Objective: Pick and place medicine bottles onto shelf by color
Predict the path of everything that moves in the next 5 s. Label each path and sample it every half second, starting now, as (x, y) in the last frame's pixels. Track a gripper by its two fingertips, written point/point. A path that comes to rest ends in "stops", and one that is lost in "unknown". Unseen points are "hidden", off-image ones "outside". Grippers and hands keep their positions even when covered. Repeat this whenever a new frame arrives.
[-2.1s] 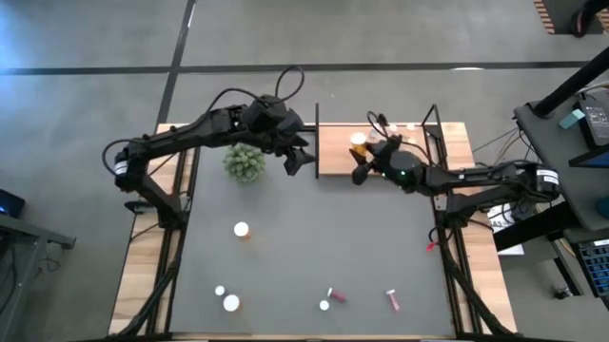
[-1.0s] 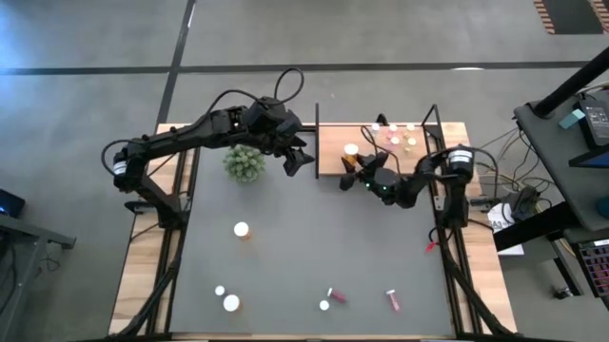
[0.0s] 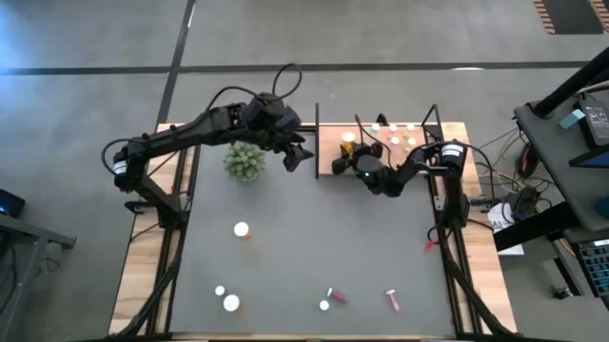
robot's right gripper: (342, 144)/(351, 141) (341, 137)/(350, 135) (338, 136)/(347, 134) (339, 137)/(348, 135) (341, 137)/(351, 134) (341, 138)/(351, 135) (340, 141)/(352, 137) (346, 148)/(358, 144) (344, 149)/(355, 145) (342, 152)/(353, 147) (344, 159)/(353, 153)

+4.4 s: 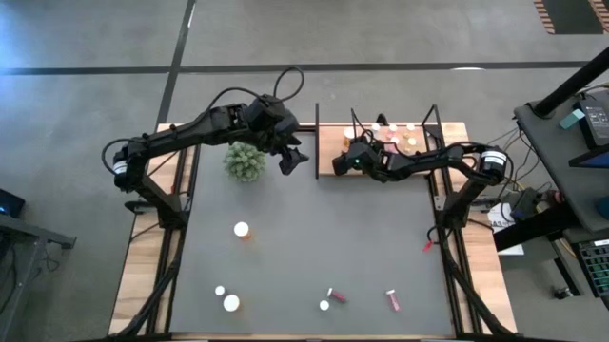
robot's left gripper: (300, 144)/(307, 158) (296, 147)/(303, 161) (297, 146)/(303, 161) (304, 134)/(312, 149) stops
robot's right gripper: (342, 152)/(353, 147) (343, 161)/(353, 155) (346, 157)/(355, 150) (348, 148)/(358, 142) (358, 134)/(369, 131) (357, 136)/(366, 134) (350, 146)/(359, 144) (346, 143)/(354, 141) (349, 142)/(352, 142) (345, 147)/(347, 146) (342, 143)/(345, 142)

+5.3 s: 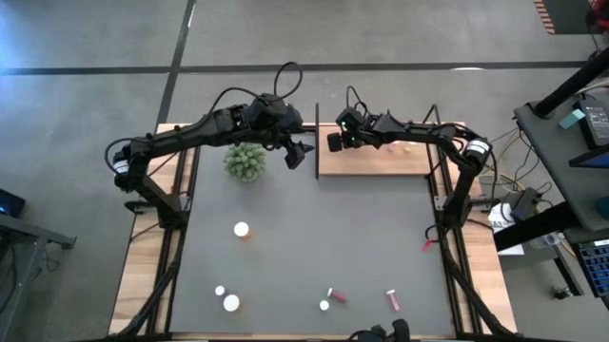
dark red vial with white cap: (337, 295) (337, 295) (337, 295) (337, 295) (337, 295) (337, 295) (337, 295) hidden hidden hidden (339, 262)
robot's left gripper: (305, 131)/(312, 146) (302, 134)/(310, 148) (306, 154)/(312, 168) (302, 204)/(309, 217) (298, 271)/(303, 284) (308, 295)/(304, 305) (301, 302)/(300, 308) (278, 340)/outside outside (260, 340)/outside (282, 313)/(275, 320)
robot's right gripper: (345, 139)/(347, 139) (341, 141)/(343, 140) (334, 157)/(336, 156) (332, 193)/(334, 191) (335, 224)/(336, 222) (343, 247)/(345, 243) (347, 276)/(351, 266) (333, 290)/(337, 279) (333, 297)/(338, 286) (335, 292)/(337, 286) (332, 273)/(334, 267)

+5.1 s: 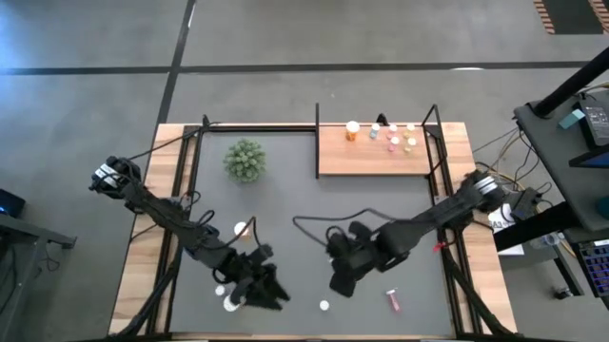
dark red vial with white cap: (339, 262) (344, 217) (336, 172) (326, 156) (322, 150) (321, 152) (325, 161) (332, 183) (334, 199) stops
robot's left gripper: (290, 300)/(283, 308) (316, 228)/(316, 243) (319, 169)/(326, 187) (328, 153)/(331, 172) (327, 153)/(329, 162) (328, 155)/(329, 161) (328, 159)/(329, 166) (336, 190)/(336, 195) (335, 208)/(334, 213) stops
robot's right gripper: (334, 263)/(336, 257) (339, 214)/(343, 208) (331, 170)/(335, 164) (318, 153)/(322, 146) (317, 148)/(321, 142) (317, 150)/(322, 144) (329, 166)/(337, 151) (343, 193)/(346, 178) (334, 209)/(335, 193) (331, 207)/(332, 194) (332, 205)/(332, 197)

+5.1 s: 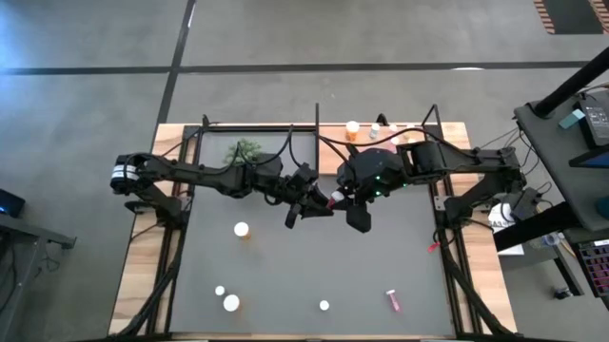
dark red vial with white cap: (334, 200) (339, 192) hidden hidden hidden hidden (375, 140) stops
robot's left gripper: (335, 209)/(333, 214) (337, 199)/(335, 209) (337, 178)/(338, 188) (335, 162)/(337, 171) (332, 148)/(335, 157) (329, 140)/(333, 148) (329, 138)/(332, 146) stops
robot's right gripper: (332, 205)/(332, 197) (337, 196)/(338, 189) (365, 168)/(368, 162) (371, 158)/(375, 154) (372, 149)/(377, 147) (372, 147)/(378, 145) (373, 144)/(379, 143) (373, 146)/(379, 144) (371, 145)/(376, 144) (371, 146)/(376, 144) (369, 139)/(379, 134)

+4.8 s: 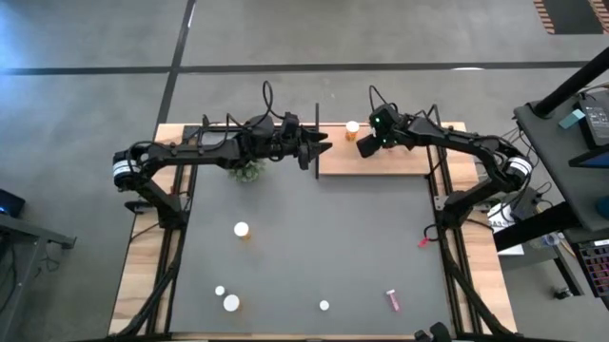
robot's left gripper: (327, 135)/(331, 143) (327, 136)/(331, 144) (330, 151)/(333, 157) (324, 193)/(328, 199) (291, 246)/(299, 252) (254, 272)/(266, 276) (219, 300)/(233, 300) (211, 291)/(226, 291) (214, 294)/(227, 293) (222, 292)/(229, 291) (264, 260)/(270, 260)
robot's right gripper: (369, 141)/(377, 137) (368, 128)/(378, 123) (354, 147)/(364, 141) (342, 176)/(351, 167) (353, 194)/(361, 184) (361, 211)/(367, 199) (364, 215)/(370, 203) (363, 215)/(369, 203) (360, 214)/(366, 202) (360, 214)/(366, 202) (358, 211)/(362, 199)

